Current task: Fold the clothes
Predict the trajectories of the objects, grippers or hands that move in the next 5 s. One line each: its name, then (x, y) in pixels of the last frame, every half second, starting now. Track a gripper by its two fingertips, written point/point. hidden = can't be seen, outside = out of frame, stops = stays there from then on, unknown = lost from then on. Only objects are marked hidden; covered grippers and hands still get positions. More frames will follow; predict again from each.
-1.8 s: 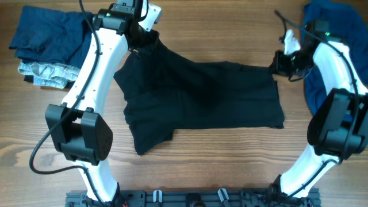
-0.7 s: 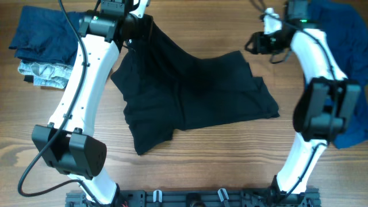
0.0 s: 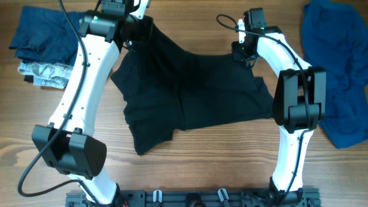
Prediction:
black t-shirt: (184, 87) (187, 82) (196, 74) (200, 66) (199, 61) (198, 63) (194, 73) (191, 81) stops
robot's left gripper: (142, 26)/(142, 26) (142, 22)/(142, 22) (138, 12)/(138, 12) outside outside outside (131, 29)/(131, 29) (131, 52)/(131, 52) (125, 65)/(140, 67) (123, 66)/(139, 68) (112, 85)/(140, 77)
robot's right gripper: (238, 55)/(241, 55) (257, 37)/(258, 37) (285, 10)/(285, 10) (298, 8)/(298, 8) (300, 4)/(300, 4) (291, 5)/(292, 5) (284, 33)/(284, 33) (279, 50)/(279, 50) (273, 58)/(284, 60) (272, 60)/(284, 63) (291, 73)/(309, 80)

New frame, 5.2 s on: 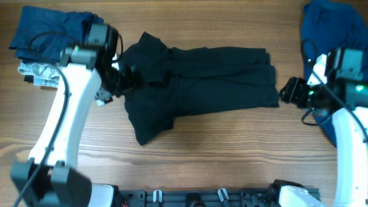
robot's left gripper: (113, 98)/(141, 87) (131, 132)/(153, 122) (137, 142)/(152, 133) (148, 132)/(148, 131) (145, 128)/(145, 128) (142, 121)/(142, 120) (134, 105)/(134, 105) (131, 87)/(131, 87) (138, 75)/(138, 75) (139, 71)/(139, 71) (128, 74)/(150, 62)
robot's right gripper: (281, 93)/(301, 101) (270, 96)/(287, 104) (267, 98)/(283, 105) (267, 97)/(282, 104) (268, 101)/(278, 105) (271, 107)/(271, 107) (275, 111)/(275, 111) (276, 107)/(277, 107) (275, 95)/(275, 95) (272, 94)/(273, 94) (263, 88)/(283, 96)

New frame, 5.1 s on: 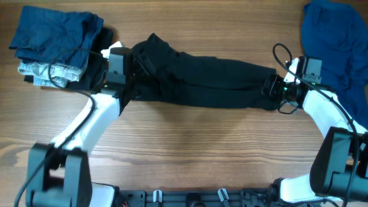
black t-shirt: (195, 78) (195, 78) (202, 79) (212, 81) (197, 80) stops
robot's left gripper: (126, 72)/(148, 60) (120, 73)/(145, 62) (120, 74)/(145, 63) (120, 75)/(145, 64) (119, 74)/(145, 65) (119, 74)/(145, 65) (119, 75)/(145, 65) (119, 75)/(145, 65) (124, 63)/(147, 58) (142, 67)/(160, 68) (148, 68)/(159, 70)
robot's right gripper: (262, 84)/(284, 93) (260, 86)/(278, 90) (275, 97)/(276, 97) (277, 79)/(277, 80) (230, 73)/(231, 73) (216, 74)/(228, 74) (211, 81)/(220, 80) (202, 61)/(208, 61) (224, 63)/(238, 64) (230, 71)/(246, 72) (230, 73)/(246, 74)

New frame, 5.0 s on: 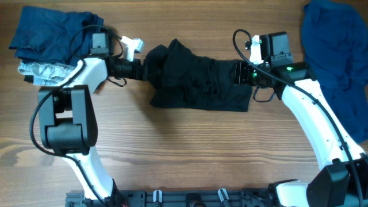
black t-shirt: (195, 80) (197, 80) (197, 80) (206, 82) (215, 83) (224, 83) stops
robot's left gripper: (148, 69)/(160, 71) (161, 74)/(166, 76) (152, 66)/(152, 66) (200, 70)/(200, 70) (228, 73)/(228, 73) (256, 79)/(256, 79) (256, 75)/(272, 94) (189, 26)/(214, 38) (168, 33)/(194, 40) stops
robot's right gripper: (230, 73)/(246, 74) (230, 73)/(246, 74) (230, 72)/(247, 73) (230, 71)/(246, 72) (280, 43)/(302, 48) (291, 45)/(314, 51) (292, 43)/(315, 49) (268, 48)/(290, 52) (239, 71)/(250, 66) (250, 55)/(250, 55) (239, 69)/(247, 64)

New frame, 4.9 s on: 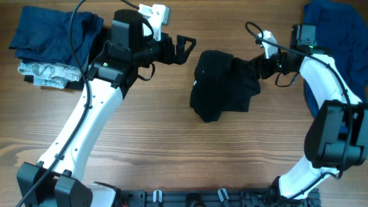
black t-shirt: (223, 85) (226, 82) (228, 82) (228, 82) (227, 83) (226, 84) (224, 85) (226, 85) (239, 91) (237, 91) (236, 91)
robot's left gripper: (168, 35)/(193, 42) (168, 35)/(193, 41) (166, 35)/(192, 41) (165, 38)/(191, 44) (163, 37)/(189, 43) (163, 36)/(189, 43) (163, 36)/(189, 43) (162, 36)/(188, 42) (160, 37)/(187, 43) stops
robot's right gripper: (241, 68)/(251, 62) (239, 68)/(239, 68) (254, 57)/(255, 57) (254, 69)/(272, 79) (235, 74)/(250, 69) (233, 87)/(245, 81) (240, 90)/(240, 90) (250, 100)/(250, 100) (248, 106)/(269, 118) (261, 79)/(285, 89) (247, 87)/(269, 89)

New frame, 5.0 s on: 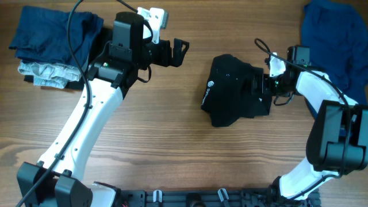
black t-shirt: (236, 91) (225, 86) (209, 91) (208, 91) (204, 82) (199, 73) (194, 64) (193, 63) (192, 62) (188, 56) (174, 50)
robot's left gripper: (159, 38)/(186, 45) (155, 37)/(182, 43) (149, 38)/(177, 43) (178, 70)/(203, 77) (193, 115)/(208, 121) (167, 104)/(188, 108) (146, 68)/(171, 71) (191, 72)/(206, 94) (199, 81)/(210, 99) (200, 71)/(201, 72) (180, 43)/(181, 44)
robot's right gripper: (247, 87)/(269, 89) (228, 81)/(247, 79) (215, 81)/(234, 81) (264, 43)/(285, 51) (290, 45)/(310, 59) stops

